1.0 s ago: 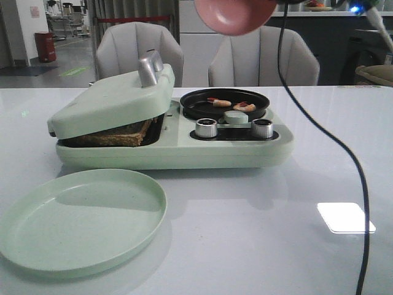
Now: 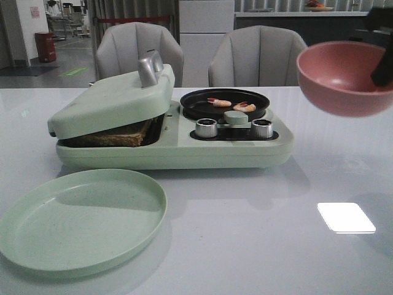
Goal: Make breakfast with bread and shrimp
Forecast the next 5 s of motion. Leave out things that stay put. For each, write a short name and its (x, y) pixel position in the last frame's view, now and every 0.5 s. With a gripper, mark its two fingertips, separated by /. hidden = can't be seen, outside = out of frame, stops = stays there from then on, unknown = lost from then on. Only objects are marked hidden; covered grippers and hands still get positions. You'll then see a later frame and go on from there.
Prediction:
pink bowl: (348, 79) (348, 110) (348, 141) (348, 160) stops
robot's right gripper: (375, 80)/(387, 82) (373, 153)/(385, 156) (372, 131)/outside outside outside outside outside stops

